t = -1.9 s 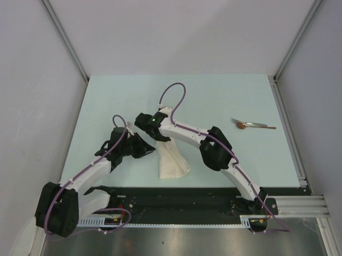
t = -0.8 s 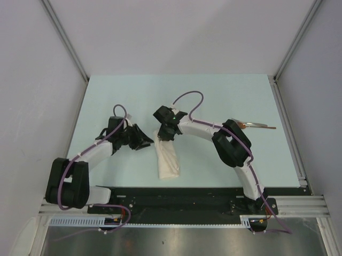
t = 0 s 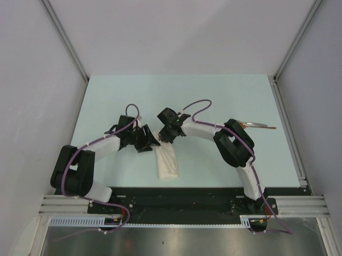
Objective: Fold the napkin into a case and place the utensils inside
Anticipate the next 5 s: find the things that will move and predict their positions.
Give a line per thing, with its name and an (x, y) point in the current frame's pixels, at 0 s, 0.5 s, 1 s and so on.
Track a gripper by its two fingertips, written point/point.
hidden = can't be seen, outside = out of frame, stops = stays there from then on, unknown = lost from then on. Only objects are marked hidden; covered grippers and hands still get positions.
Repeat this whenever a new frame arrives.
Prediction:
robot's left gripper: (153, 149)/(160, 145) (156, 150)/(163, 146) (157, 150)/(159, 149) (156, 150)/(158, 149) (156, 150)/(158, 149) (150, 147)/(156, 143) (151, 134)/(158, 130) (153, 135)/(161, 132) (152, 136)/(160, 133) (160, 133)/(168, 131) (163, 145)/(170, 144)
robot's right gripper: (161, 140)/(161, 140) (159, 140)/(159, 140) (157, 139)/(160, 141) (157, 137)/(169, 140) (168, 160)/(169, 160) (160, 166)/(160, 166) (160, 165)/(160, 165) (166, 157)/(167, 157) (179, 150)/(186, 152) (181, 154)/(192, 156) (183, 166)/(196, 168)

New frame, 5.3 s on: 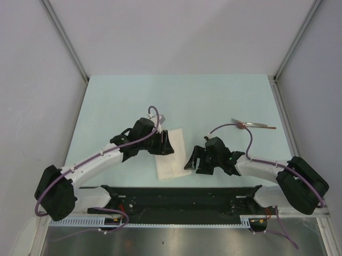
robot's left gripper: (166, 151)/(174, 151) (184, 162)/(194, 168) (188, 167)/(200, 174) (185, 169)/(194, 174) (190, 170)/(190, 170) (184, 166)/(184, 166) (182, 167)/(182, 167) (180, 167)/(180, 167) (175, 150)/(180, 151) (172, 146)/(172, 146) (161, 149)/(161, 149)
robot's right gripper: (185, 168)/(196, 172) (214, 151)/(225, 161) (222, 155)/(234, 165) (218, 156)/(230, 165) (213, 155)/(225, 163) (196, 148)/(206, 156) (177, 148)/(187, 155) (179, 143)/(181, 145) (183, 142)/(183, 142) (188, 140)/(188, 140) (176, 139)/(176, 139)

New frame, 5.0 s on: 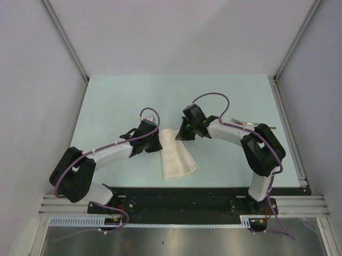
white cloth napkin: (176, 156) (173, 156) (171, 155) (170, 155) stops
robot's left gripper: (162, 148)/(162, 148) (162, 152)/(162, 152) (162, 152)/(162, 152) (157, 151)/(169, 149) (159, 152)/(172, 153) (157, 155)/(166, 155) (157, 155)/(163, 155) (157, 156)/(162, 156) (156, 156)/(162, 156) (156, 156)/(162, 156) (151, 138)/(158, 137)
robot's right gripper: (177, 139)/(177, 139) (169, 142)/(169, 142) (168, 143)/(168, 143) (167, 143)/(167, 143) (165, 143)/(166, 143) (163, 143)/(166, 144) (162, 140)/(170, 142) (161, 134)/(173, 136) (162, 135)/(174, 136) (164, 133)/(170, 134) (166, 134)/(166, 134)

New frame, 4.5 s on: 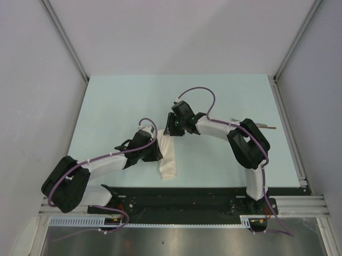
robot's left gripper: (156, 156)/(162, 156) (152, 134)/(157, 133) (157, 134)/(161, 133) (159, 135)/(164, 136) (161, 135)/(161, 135) (162, 133)/(162, 133) (160, 134)/(160, 134) stops
robot's right gripper: (165, 134)/(169, 134) (166, 134)/(166, 134) (169, 134)/(169, 134) (168, 134)/(168, 134) (166, 134)/(166, 134) (162, 137)/(162, 137) (160, 137)/(161, 137) (163, 135)/(166, 137) (164, 137)/(164, 137) (156, 136)/(156, 136) (160, 134)/(162, 136)

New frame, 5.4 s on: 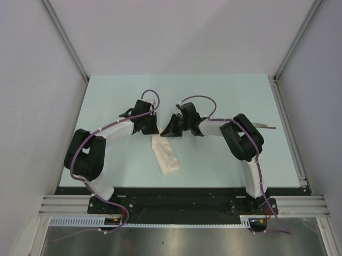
white cloth napkin: (165, 152) (165, 152) (163, 152) (163, 151) (162, 150) (160, 150) (159, 149) (158, 149) stops
robot's left gripper: (159, 133)/(159, 133) (159, 133)/(159, 133) (154, 134)/(154, 134) (153, 134)/(153, 134) (152, 134)/(152, 134) (151, 134)/(151, 134) (141, 136)/(145, 134) (138, 130)/(139, 130) (140, 134)/(140, 134) (138, 133)/(139, 132) (137, 132)/(137, 131)
robot's right gripper: (162, 135)/(162, 135) (159, 134)/(159, 134) (152, 135)/(152, 135) (157, 132)/(157, 132) (156, 133)/(156, 133) (150, 135)/(150, 135) (145, 138)/(145, 138) (146, 137)/(146, 137) (141, 137)/(141, 137) (145, 135)/(145, 135) (143, 132)/(143, 132)

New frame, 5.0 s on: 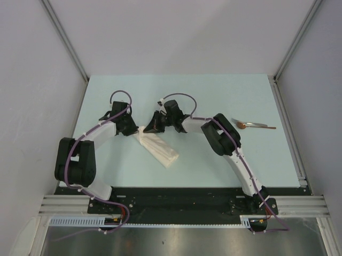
robot's left gripper: (137, 131)/(137, 131) (137, 133)/(138, 132) (131, 132)/(134, 130) (133, 135)/(134, 135) (134, 134)/(134, 134) (138, 135)/(138, 135) (137, 135)/(137, 135) (137, 136)/(137, 136) (136, 136)/(137, 136) (139, 140)/(140, 139) (139, 138)/(140, 138)
robot's right gripper: (144, 132)/(144, 132) (136, 136)/(136, 136) (140, 134)/(140, 134) (139, 135)/(139, 135) (138, 136)/(138, 136) (135, 138)/(135, 138) (141, 136)/(141, 136) (147, 145)/(147, 145) (148, 151)/(148, 151) (154, 144)/(154, 144) (158, 162)/(158, 162)

